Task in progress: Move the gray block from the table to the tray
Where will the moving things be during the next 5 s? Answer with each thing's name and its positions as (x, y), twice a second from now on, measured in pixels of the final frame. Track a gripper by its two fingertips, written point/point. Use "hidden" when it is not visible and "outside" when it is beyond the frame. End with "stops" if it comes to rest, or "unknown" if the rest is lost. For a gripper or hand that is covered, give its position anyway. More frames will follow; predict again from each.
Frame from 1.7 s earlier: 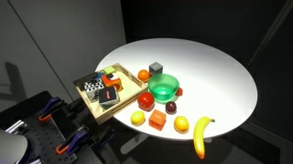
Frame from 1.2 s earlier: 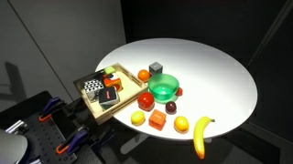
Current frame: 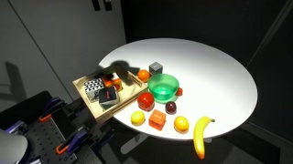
gripper: (109, 12)/(99, 12) (127, 22)/(113, 20) (132, 26)/(116, 23) (131, 27)/(116, 23) (131, 43)/(116, 39) (134, 55)/(120, 50) (141, 62)/(128, 56) (150, 64)/(139, 58) (154, 66)/(145, 59) (158, 68)/(149, 62) (161, 71)/(151, 64)

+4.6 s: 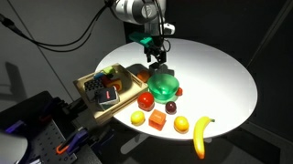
gray block: (156, 69) (156, 69) (156, 69) (153, 66) (147, 64) (136, 74) (129, 85) (121, 92) stops
gripper: (159, 69)/(149, 63) (161, 71)/(151, 65) (158, 73)/(152, 69) (155, 68)/(149, 65) (150, 65)/(143, 62) (138, 75)/(131, 72) (131, 85)/(124, 82) (132, 82)/(119, 79) (127, 69)/(113, 66) (112, 61)/(99, 57) (99, 52)/(85, 49)

